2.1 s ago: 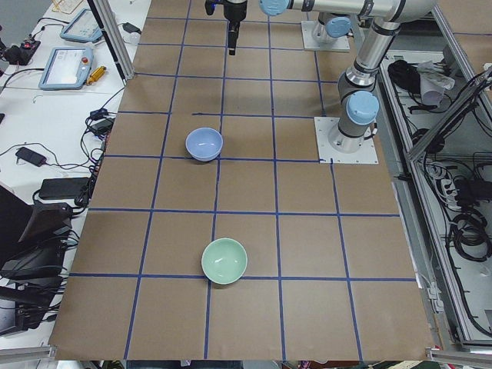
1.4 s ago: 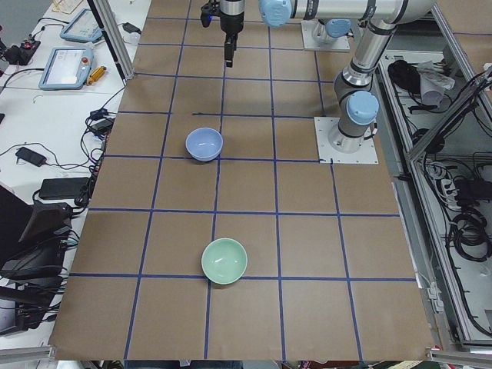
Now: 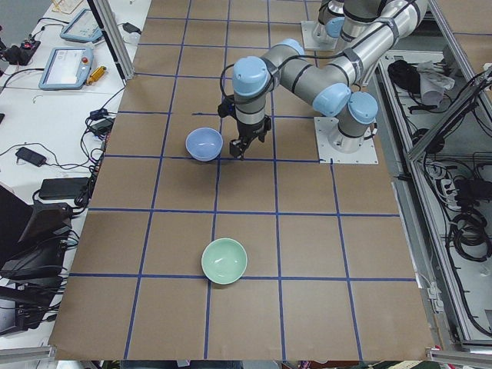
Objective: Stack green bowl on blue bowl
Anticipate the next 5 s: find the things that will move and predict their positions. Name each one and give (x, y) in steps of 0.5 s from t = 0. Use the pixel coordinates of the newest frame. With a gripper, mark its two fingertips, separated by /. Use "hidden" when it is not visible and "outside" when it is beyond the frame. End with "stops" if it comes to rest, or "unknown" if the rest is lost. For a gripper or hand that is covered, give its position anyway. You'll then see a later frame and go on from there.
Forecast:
black robot gripper: (238, 159)/(262, 142) (239, 206)/(268, 200) (233, 229)/(263, 229) (226, 250)/(256, 255) (230, 256)/(259, 260) (234, 260)/(262, 264) (239, 263)/(262, 266) (243, 263)/(255, 265) (247, 264)/(251, 264) (247, 263)/(251, 264) (241, 256)/(245, 256)

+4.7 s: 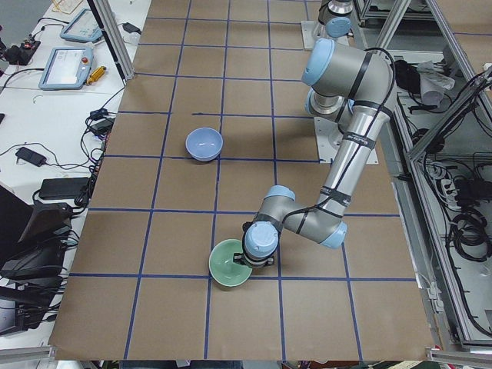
green bowl: (231, 263) (220, 249) (209, 235) (199, 221) (180, 165) (186, 145) (195, 130) (199, 133) (201, 138) (204, 142) (204, 142)
black robot gripper: (247, 263)/(251, 264) (237, 251)/(241, 252) (228, 239)/(232, 239) (219, 227)/(223, 227) (200, 169)/(204, 170) (204, 148)/(208, 149) (212, 134)/(216, 134) (212, 121)/(223, 119) (211, 109)/(230, 105) (212, 94)/(236, 87) (222, 70)/(241, 56)

